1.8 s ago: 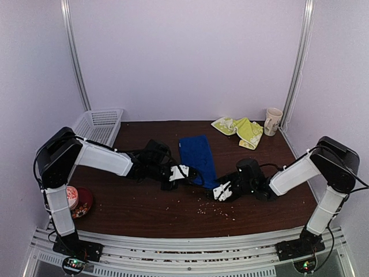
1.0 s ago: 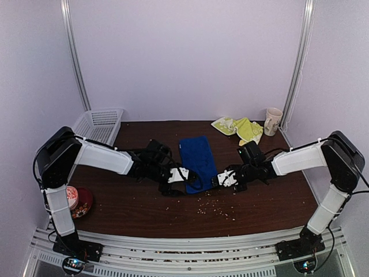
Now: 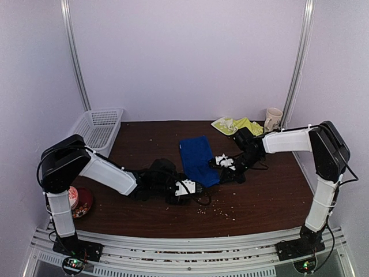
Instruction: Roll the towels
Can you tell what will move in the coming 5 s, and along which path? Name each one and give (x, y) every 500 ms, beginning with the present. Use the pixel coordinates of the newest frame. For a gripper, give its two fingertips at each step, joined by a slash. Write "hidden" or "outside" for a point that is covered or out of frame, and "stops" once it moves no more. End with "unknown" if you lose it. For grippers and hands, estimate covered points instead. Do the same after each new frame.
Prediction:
blue towel: (198, 162) (200, 165) (201, 167) stops
robot's left gripper: (190, 181)/(190, 198) (190, 185)/(191, 195) (189, 194)/(189, 195) (190, 196)/(190, 197) (188, 193)/(188, 194) (185, 188)/(186, 192) (177, 184)/(180, 192) (188, 173)/(192, 180) (194, 180)/(197, 185) stops
robot's right gripper: (220, 182)/(220, 182) (221, 184)/(221, 184) (224, 189)/(224, 189) (224, 189)/(224, 189) (223, 187)/(223, 187) (222, 184)/(222, 184) (222, 184)/(222, 183) (220, 185)/(220, 183) (220, 185)/(220, 182) (220, 183)/(221, 176) (222, 176)/(221, 169)

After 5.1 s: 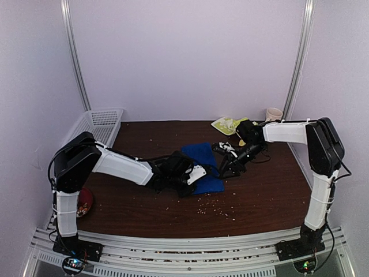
robot's left gripper: (193, 182)/(195, 187) (192, 183)/(194, 188) (190, 179)/(194, 189) (181, 175)/(186, 193) (187, 184)/(188, 201) (189, 193)/(189, 194) (190, 195)/(190, 196) stops
robot's right gripper: (220, 178)/(219, 172) (213, 185)/(213, 182) (212, 183)/(213, 181) (212, 185)/(212, 182) (212, 185)/(212, 182) (212, 185)/(213, 182) (220, 184)/(218, 176) (236, 206)/(228, 193) (226, 203)/(219, 189) (217, 201)/(212, 189) (214, 195)/(214, 193)

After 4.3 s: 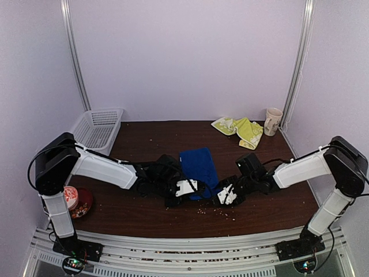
robot's left gripper: (189, 198)/(189, 199) (189, 198)/(189, 199) (186, 190)/(187, 206) (184, 190)/(185, 207) (186, 196)/(187, 209) (186, 198)/(187, 199) (183, 193)/(185, 204) (186, 185)/(187, 199) (192, 196)/(191, 209) (190, 195)/(190, 208) (197, 201)/(196, 212)
robot's right gripper: (218, 203)/(213, 190) (215, 195)/(214, 193) (213, 192)/(213, 191) (216, 198)/(215, 197) (215, 197)/(215, 196) (216, 198)/(215, 197) (218, 198)/(217, 198) stops

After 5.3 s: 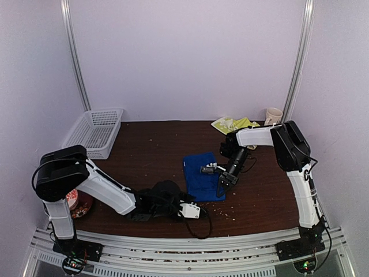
robot's left gripper: (194, 197)/(193, 209) (193, 194)/(193, 207) (192, 196)/(191, 209) (194, 195)/(193, 208) (194, 191)/(194, 202) (194, 196)/(194, 197) (194, 195)/(194, 196) (193, 192)/(193, 194) stops
robot's right gripper: (219, 196)/(219, 196) (219, 197)/(219, 196) (219, 197)/(219, 196) (219, 197)/(219, 196) (219, 197)/(219, 196) (219, 196)/(219, 196) (220, 186)/(220, 183) (229, 190)/(227, 179) (226, 202)/(220, 186) (217, 195)/(214, 181) (217, 195)/(215, 183)

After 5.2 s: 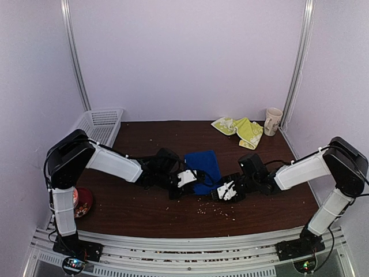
blue towel: (203, 173) (203, 173) (203, 173) (202, 172) (203, 172) (204, 173) (204, 173) (206, 174) (208, 177) (209, 179) (210, 180)
robot's left gripper: (193, 191)/(193, 192) (194, 191)/(194, 192) (194, 191)/(194, 192) (190, 187)/(191, 197) (181, 180)/(185, 197) (188, 182)/(191, 200) (190, 181)/(192, 198) (195, 190)/(195, 192) (197, 196)/(197, 198) (197, 193)/(197, 197) (195, 190)/(196, 199)
robot's right gripper: (218, 198)/(215, 185) (218, 197)/(215, 183) (216, 194)/(214, 188) (213, 188)/(213, 186) (215, 188)/(215, 187) (216, 186)/(215, 184) (216, 187)/(216, 187) (217, 189)/(216, 188) (220, 194)/(220, 194) (222, 193)/(222, 192) (221, 191)/(221, 191)

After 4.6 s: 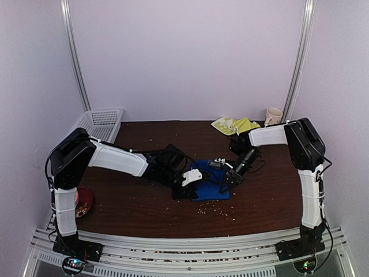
robot's left gripper: (197, 193)/(197, 198) (193, 189)/(195, 199) (186, 181)/(190, 194) (194, 173)/(199, 184) (195, 175)/(201, 186) (195, 178)/(201, 188) (195, 177)/(201, 188) (195, 177)/(201, 188) (195, 178)/(200, 188) (194, 176)/(201, 188) (186, 154)/(198, 170)
robot's right gripper: (221, 192)/(221, 192) (221, 191)/(221, 190) (221, 190)/(221, 190) (221, 190)/(221, 190) (221, 190)/(221, 190) (221, 190)/(222, 190) (224, 186)/(225, 183) (227, 181)/(227, 179) (220, 188)/(220, 188) (220, 189)/(220, 189) (223, 191)/(222, 191)

